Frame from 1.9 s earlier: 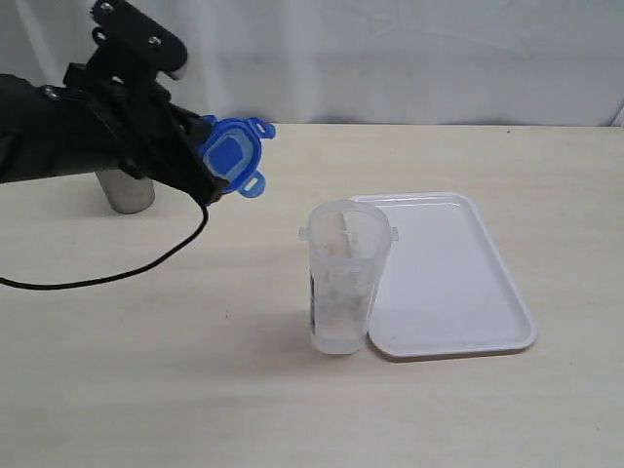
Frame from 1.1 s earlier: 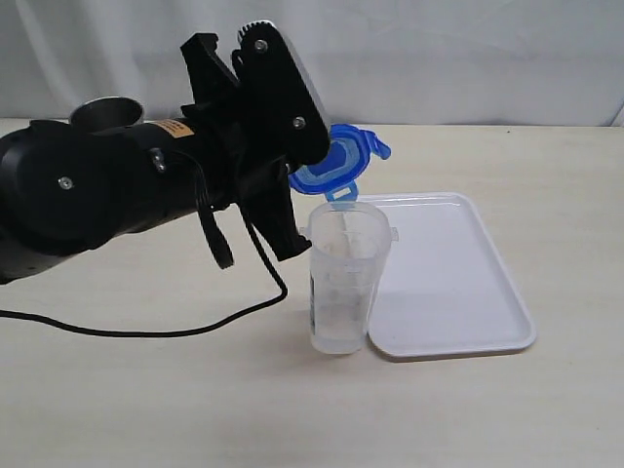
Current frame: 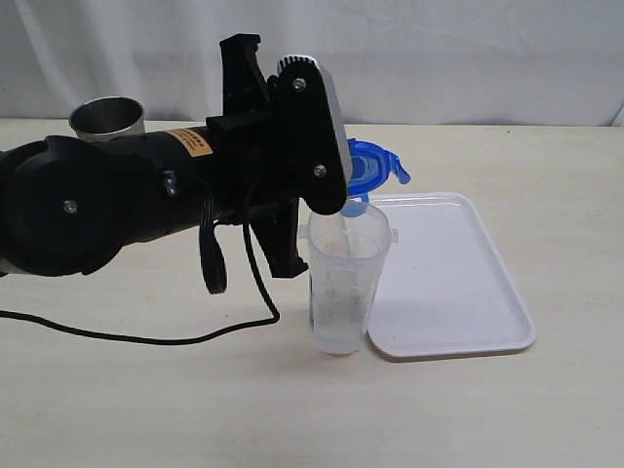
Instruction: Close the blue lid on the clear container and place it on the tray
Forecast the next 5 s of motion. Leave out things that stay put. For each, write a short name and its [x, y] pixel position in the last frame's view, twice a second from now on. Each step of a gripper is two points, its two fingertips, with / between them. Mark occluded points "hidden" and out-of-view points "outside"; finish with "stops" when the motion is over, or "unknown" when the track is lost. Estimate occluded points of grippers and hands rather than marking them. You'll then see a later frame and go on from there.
blue lid: [354, 168] [363, 175] [384, 153] [372, 159] [360, 166] [351, 171] [353, 171] [355, 171] [356, 171] [359, 171] [366, 172]
robot's left gripper: [339, 146]/[340, 150] [351, 157]/[352, 161] [369, 129]/[369, 133] [301, 91]/[302, 95] [341, 149]/[341, 153] [343, 141]/[343, 145] [346, 137]/[346, 141] [349, 147]/[349, 151] [351, 144]/[351, 148] [355, 147]/[355, 151] [364, 150]/[364, 154]

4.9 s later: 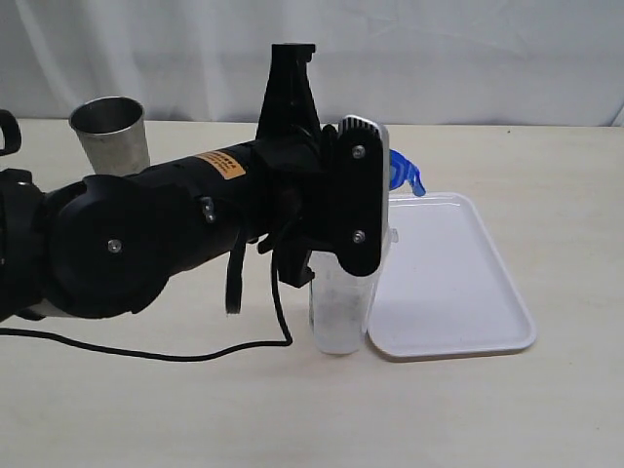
blue lid: [370, 171] [351, 180] [347, 189] [354, 202] [354, 210] [356, 213] [352, 210] [355, 215] [349, 215] [339, 213] [331, 213]
robot's left gripper: [365, 150]/[365, 154] [348, 166]/[348, 169] [356, 173]/[355, 177] [363, 215]/[362, 219] [355, 240]/[354, 244] [356, 248]/[356, 252] [350, 241]/[350, 245] [348, 242]/[348, 246] [356, 252]/[356, 256] [343, 256]/[343, 261] [323, 258]/[323, 262]

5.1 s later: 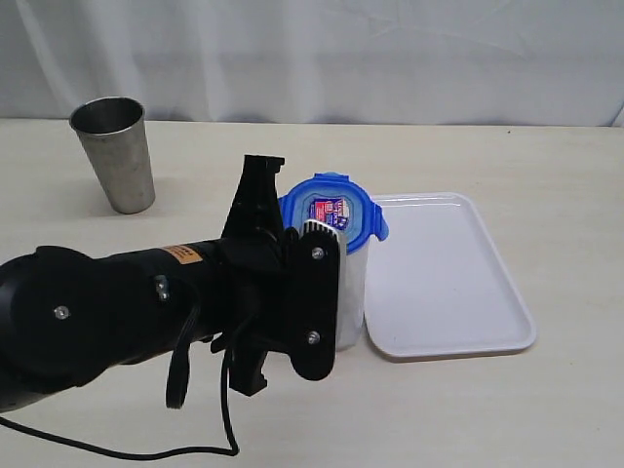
blue lid: [331, 214] [332, 217] [346, 223] stops
robot's left gripper: [324, 260]/[324, 263] [329, 255]/[329, 259] [346, 241]/[345, 271] [349, 231]/[347, 304] [309, 172]/[337, 256] [212, 155]/[224, 171] [163, 84]/[163, 84] [198, 159]/[198, 159] [224, 217]/[224, 217] [214, 232]/[237, 286] [293, 248]/[311, 301]

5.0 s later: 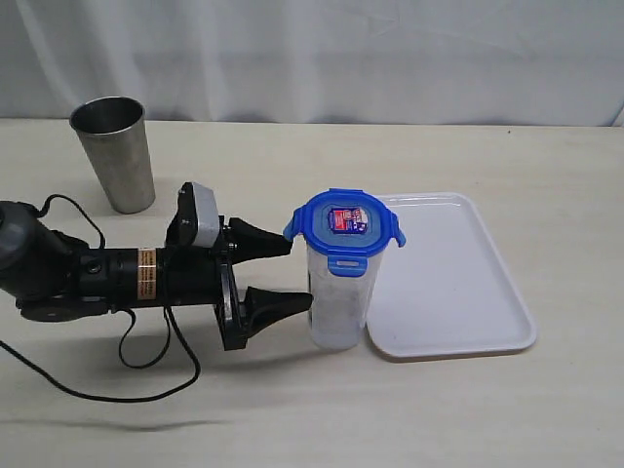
robot's left gripper: [293, 248]/[311, 301] [300, 240]/[317, 293] [301, 247]/[316, 304] [297, 245]/[316, 314] [295, 255]/[312, 326] [295, 255]/[311, 327] [296, 260]/[310, 333] [297, 246]/[315, 318] [303, 245]/[319, 318] [323, 242]/[342, 317] [345, 243]/[365, 321]
robot's right gripper: outside [600, 210]/outside [549, 216]/[585, 222] [535, 247]/[571, 252] [506, 262]/[536, 264] [561, 261]/[566, 261] [475, 261]/[478, 261] [429, 278]/[431, 278] [406, 278]/[407, 277] stops

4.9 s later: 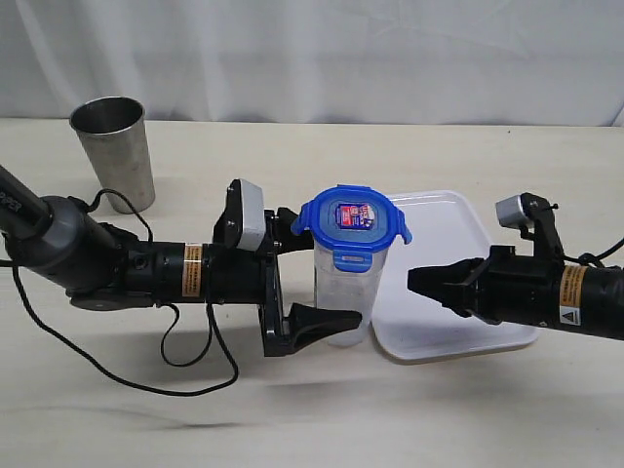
blue lid: [353, 219] [355, 221] [356, 221] [342, 212] [320, 197] [298, 181] [296, 181] [297, 183] stops
clear plastic container: [347, 273] [349, 274] [349, 275] [337, 266] [316, 250] [296, 235] stops
robot's left gripper: [342, 242]/[361, 320] [358, 245]/[383, 322] [350, 228]/[387, 296] [347, 244]/[380, 314] [348, 254]/[373, 304] [298, 222]/[325, 264] [295, 223]/[320, 267] [297, 226]/[321, 270] stops
robot's right gripper: [405, 276]/[406, 275] [405, 276]/[406, 275] [405, 275]/[407, 275] [405, 274]/[407, 274] [403, 275]/[419, 275] [457, 221]/[478, 224] [479, 126]/[529, 132] [390, 130]/[433, 126] [321, 179]/[366, 190] [316, 173]/[351, 183] [307, 182]/[341, 193]

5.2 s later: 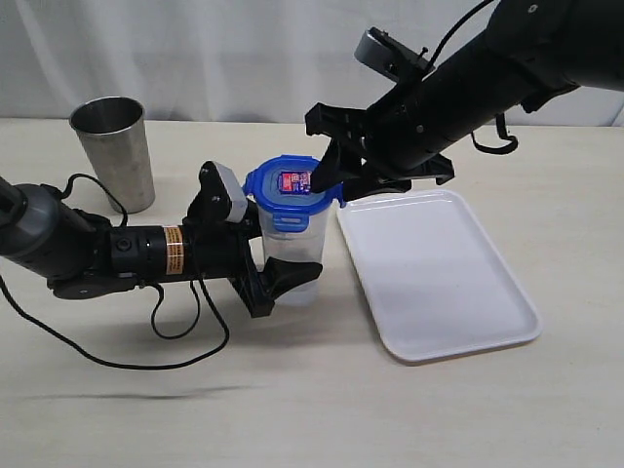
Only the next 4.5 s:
blue lid: [293, 186] [284, 183] [283, 184] [290, 185] [292, 187] [292, 189] [290, 187] [287, 183] [283, 178] [281, 175]
clear plastic container: [293, 238] [287, 235] [286, 234] [290, 237] [291, 238] [291, 238] [289, 236] [286, 233] [283, 230] [281, 226]
robot's left gripper: [298, 227]/[321, 272] [293, 224]/[318, 267] [290, 223]/[315, 266] [296, 227]/[319, 272] [296, 227]/[319, 272] [296, 226]/[319, 272] [295, 225]/[319, 269] [293, 225]/[318, 268] [289, 220]/[316, 261] [286, 217]/[314, 257]
robot's right gripper: [305, 184]/[336, 194] [294, 189]/[321, 199] [286, 194]/[313, 205] [306, 156]/[345, 156] [290, 178]/[316, 146] [280, 220]/[293, 179] [291, 231]/[296, 188] [283, 241]/[283, 198] [283, 231]/[283, 199] [282, 228]/[280, 199]

